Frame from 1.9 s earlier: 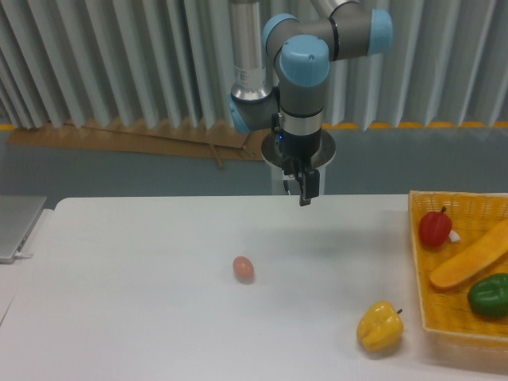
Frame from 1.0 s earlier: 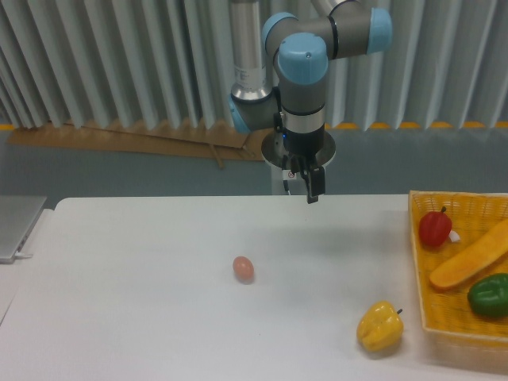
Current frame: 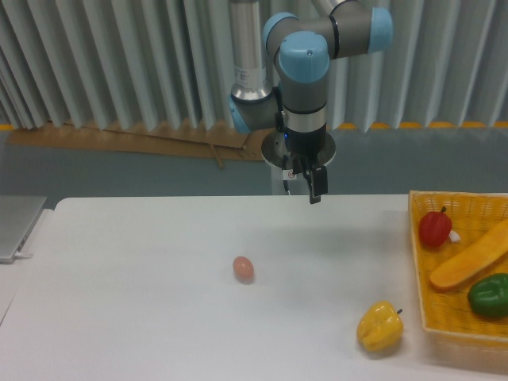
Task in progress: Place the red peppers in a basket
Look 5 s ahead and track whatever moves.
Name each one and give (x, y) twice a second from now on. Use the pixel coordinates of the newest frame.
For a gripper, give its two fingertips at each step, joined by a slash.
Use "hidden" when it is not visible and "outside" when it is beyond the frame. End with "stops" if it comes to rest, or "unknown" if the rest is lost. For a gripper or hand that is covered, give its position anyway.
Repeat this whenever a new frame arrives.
gripper: (314, 202)/(299, 174) (318, 202)/(302, 175) (319, 202)/(303, 175) (330, 202)/(311, 175) (386, 194)/(359, 170) (398, 194)/(369, 171) (399, 196)/(370, 173) (399, 197)/(370, 174) (401, 198)/(371, 175) (398, 198)/(368, 175) (396, 201)/(367, 178)

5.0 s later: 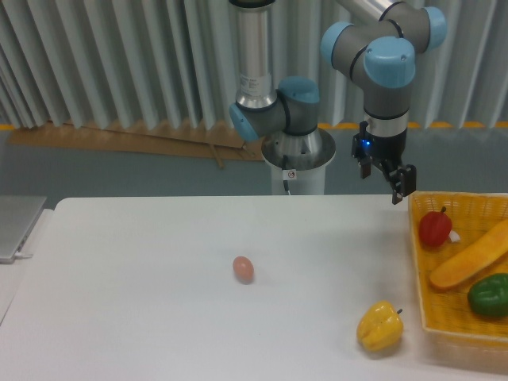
gripper: (396, 201)/(367, 178) (386, 207)/(358, 183) (350, 221)/(327, 195) (351, 222)/(328, 195) (357, 221)/(333, 195) (323, 245)/(303, 216) (333, 254)/(312, 227) (337, 253)/(316, 226) (339, 252)/(323, 234) (383, 245)/(364, 227) (414, 237)/(395, 218)

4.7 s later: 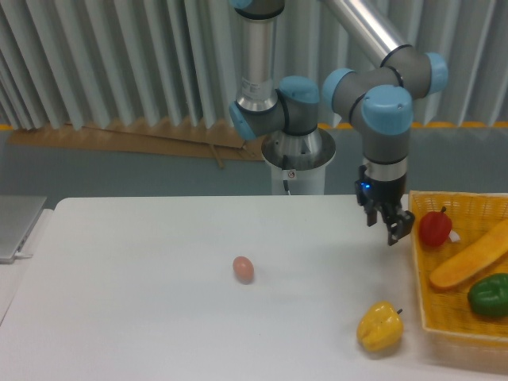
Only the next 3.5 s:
gripper: (393, 242)/(373, 225) (433, 231)/(414, 213) (461, 223)/(443, 204) (473, 225)/(455, 205) (475, 233)/(458, 213) (483, 235)/(458, 207) (472, 233)/(447, 205) (442, 228)/(421, 201)

